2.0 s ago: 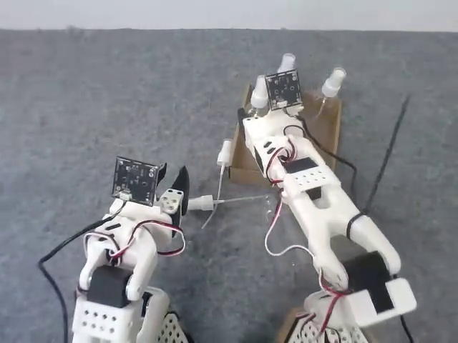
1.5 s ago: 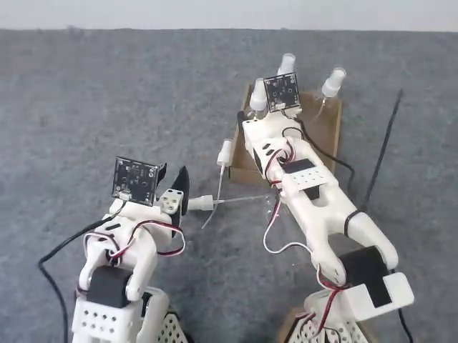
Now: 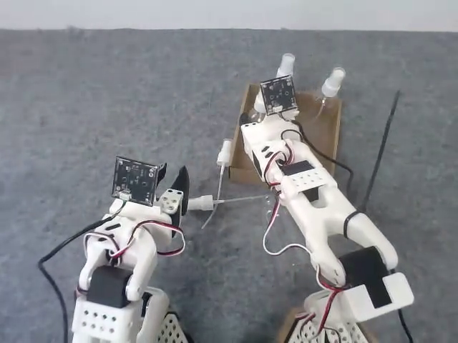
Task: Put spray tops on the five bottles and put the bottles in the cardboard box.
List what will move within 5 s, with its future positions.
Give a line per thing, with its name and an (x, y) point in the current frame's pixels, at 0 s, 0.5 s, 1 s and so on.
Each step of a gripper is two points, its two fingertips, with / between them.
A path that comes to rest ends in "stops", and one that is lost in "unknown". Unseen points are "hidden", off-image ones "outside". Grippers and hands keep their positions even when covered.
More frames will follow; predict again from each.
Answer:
right gripper: (243, 113)/(276, 109) (242, 110)/(278, 105) (241, 108)/(279, 102) (264, 147)/(295, 135) (287, 186)/(310, 168) (306, 219)/(323, 197) (306, 224)/(324, 201) (306, 226)/(324, 203) (306, 228)/(324, 205) (306, 230)/(324, 207) (309, 232)/(326, 209)

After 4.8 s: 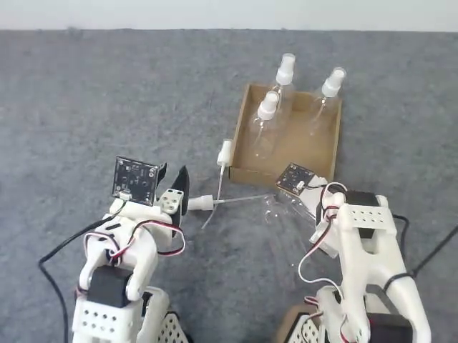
white spray top with tube: (216, 202) (216, 202) (216, 202) (216, 202) (216, 202) (216, 202) (216, 202) (216, 202) (216, 202) (211, 201) (188, 198)
left gripper: (166, 163)/(184, 166) (166, 163)/(184, 166) (166, 163)/(184, 166) (166, 163)/(184, 166) (166, 163)/(184, 166) (164, 162)/(182, 165) (162, 162)/(180, 165) (163, 170)/(180, 173) (177, 189)/(192, 194) (199, 195)/(215, 202) (159, 182)/(174, 189)
right gripper: (306, 231)/(324, 208) (317, 235)/(333, 214) (315, 235)/(330, 214) (309, 231)/(325, 211) (304, 227)/(320, 208) (340, 233)/(358, 216) (376, 239)/(396, 224) (396, 233)/(419, 223) (392, 214)/(418, 210) (389, 211)/(414, 209) (389, 211)/(414, 209)

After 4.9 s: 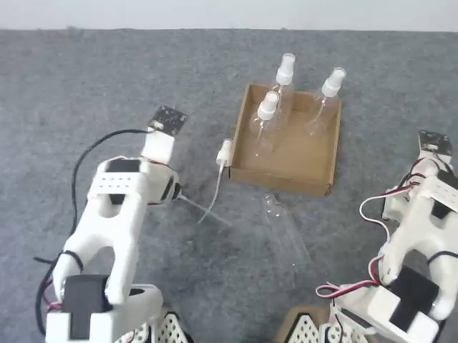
clear plastic bottle: hidden hidden hidden hidden hidden hidden hidden hidden hidden (376, 179) (288, 191)
white spray top with tube: (188, 201) (188, 196) (183, 203) (177, 213) (173, 211) (159, 209) (154, 194) (155, 199) (156, 204) (146, 194) (120, 163)
left gripper: (162, 186)/(177, 194) (155, 180)/(171, 180) (159, 183)/(176, 179) (167, 185)/(184, 183) (170, 185)/(185, 187) (163, 182)/(175, 185) (157, 167)/(170, 169) (157, 170)/(170, 173) (157, 174)/(170, 177) (146, 162)/(161, 164) (117, 126)/(137, 126)
right gripper: (389, 211)/(414, 209) (389, 211)/(414, 209) (389, 211)/(414, 209) (389, 212)/(415, 209) (392, 214)/(418, 212) (395, 209)/(421, 207) (407, 187)/(434, 184) (400, 180)/(429, 178) (394, 173)/(423, 171) (354, 175)/(383, 167) (262, 187)/(290, 170)

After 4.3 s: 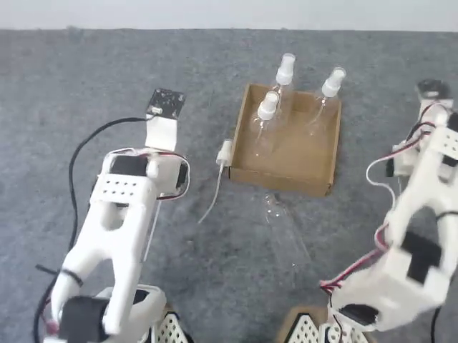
clear plastic bottle: (411, 174) (323, 186) (235, 199) (226, 202) (218, 205) (209, 208) (210, 199) (212, 189) stops
white spray top with tube: (157, 207) (131, 175) (104, 144) (125, 144) (145, 145) (165, 145) (176, 150) (188, 155) (193, 161) (197, 163) (196, 164)
left gripper: (157, 177)/(170, 179) (128, 141)/(147, 141) (99, 105)/(123, 103) (117, 106)/(139, 103) (134, 106)/(155, 103) (151, 107)/(170, 103) (154, 116)/(177, 114) (157, 125)/(184, 125) (143, 120)/(168, 119) (157, 123)/(173, 124) (142, 111)/(157, 111)
right gripper: (390, 169)/(420, 166) (299, 182)/(327, 169) (208, 195)/(234, 171) (197, 202)/(223, 176) (187, 208)/(212, 180) (176, 214)/(201, 184) (179, 200)/(206, 174) (181, 186)/(212, 163) stops

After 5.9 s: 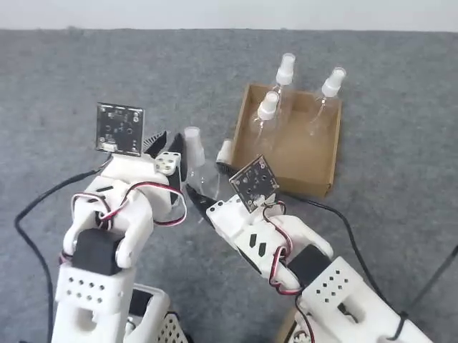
clear plastic bottle: (211, 187) (211, 187) (211, 187) (211, 187) (211, 187) (211, 188) (211, 188) (210, 189) (219, 176) (210, 147) (208, 138)
white spray top with tube: (198, 162) (198, 163) (198, 163) (198, 163) (198, 163) (197, 164) (197, 164) (197, 165) (208, 151) (200, 120) (198, 111)
left gripper: (166, 131)/(180, 132) (167, 131)/(180, 133) (167, 131)/(180, 133) (167, 131)/(180, 133) (166, 128)/(180, 130) (164, 129)/(178, 131) (161, 130)/(176, 132) (159, 131)/(174, 134) (148, 142)/(167, 145) (155, 159)/(187, 170) (168, 162)/(210, 180)
right gripper: (186, 184)/(216, 162) (186, 184)/(216, 163) (186, 184)/(216, 163) (186, 184)/(216, 163) (185, 185)/(216, 163) (185, 185)/(215, 163) (185, 186)/(215, 164) (185, 186)/(215, 164) (194, 172)/(227, 152) (187, 142)/(221, 125) (185, 134)/(219, 117)

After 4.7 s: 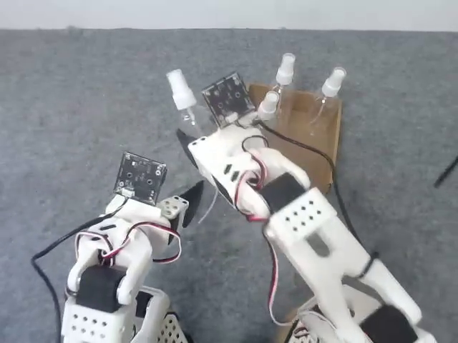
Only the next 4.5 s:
clear plastic bottle: (200, 134) (213, 141) (226, 153) (252, 158) (293, 145) (311, 135) (309, 131) hidden hidden hidden
white spray top with tube: (190, 106) (204, 114) (221, 129) (253, 140) (295, 128) (313, 117) (314, 113) (321, 111) hidden hidden
left gripper: (165, 164)/(203, 180) (170, 161)/(214, 180) (173, 160)/(220, 180) (172, 161)/(221, 179) (170, 162)/(217, 176) (163, 162)/(193, 169) (157, 160)/(166, 161) stops
right gripper: (177, 129)/(211, 113) (189, 136)/(224, 120) (200, 146)/(239, 130) (227, 148)/(267, 135) (270, 135)/(308, 127) (291, 129)/(325, 125) (292, 127)/(324, 123) (301, 125)/(332, 123) stops

